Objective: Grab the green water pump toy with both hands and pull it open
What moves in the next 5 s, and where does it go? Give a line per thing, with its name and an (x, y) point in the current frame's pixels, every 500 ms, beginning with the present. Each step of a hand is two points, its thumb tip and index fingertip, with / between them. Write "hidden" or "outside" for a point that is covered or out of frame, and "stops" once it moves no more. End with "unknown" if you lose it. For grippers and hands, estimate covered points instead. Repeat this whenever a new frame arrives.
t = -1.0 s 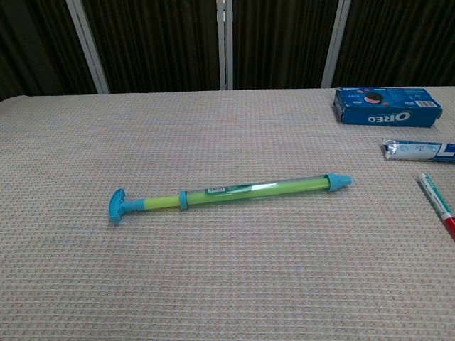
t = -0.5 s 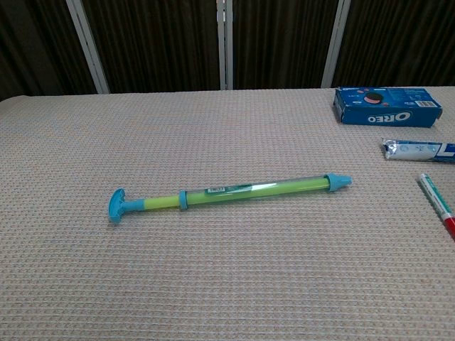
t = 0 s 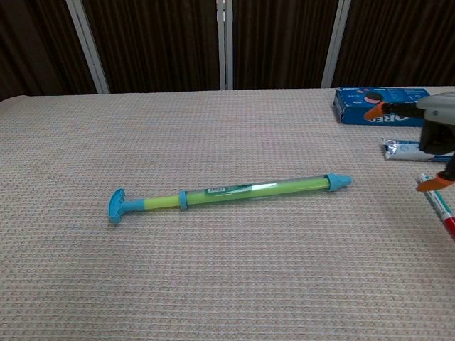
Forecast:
green water pump toy: (229, 193) (229, 193) (229, 193) (230, 192) (233, 190) (246, 196) (244, 199) (240, 201) (237, 201) (238, 200) (238, 191)
left robot hand: outside outside outside outside outside (52, 201)/(88, 143) (103, 206)/(125, 172) (128, 215)/(144, 193) (134, 222)/(147, 204) (137, 227)/(146, 212) (132, 214)/(138, 201)
right robot hand: (418, 188)/(365, 118) (332, 195)/(300, 155) (306, 202)/(283, 172) (297, 202)/(281, 179) (298, 200)/(288, 182) (312, 201)/(302, 184) (310, 203)/(301, 186) (304, 205)/(295, 188) (302, 205)/(293, 188) (304, 202)/(294, 185) (307, 191)/(300, 175)

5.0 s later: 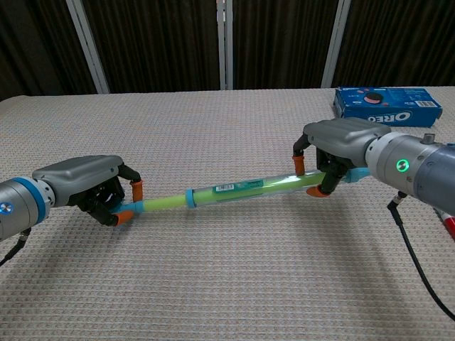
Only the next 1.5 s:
green water pump toy: (238, 191) (240, 173) (243, 165) (246, 156)
left robot hand: (132, 214)/(138, 201) (102, 199)/(107, 187) (76, 198)/(81, 186) (61, 195)/(66, 183)
right robot hand: (307, 191)/(300, 175) (333, 170)/(328, 156) (365, 156)/(359, 141) (386, 143)/(380, 127)

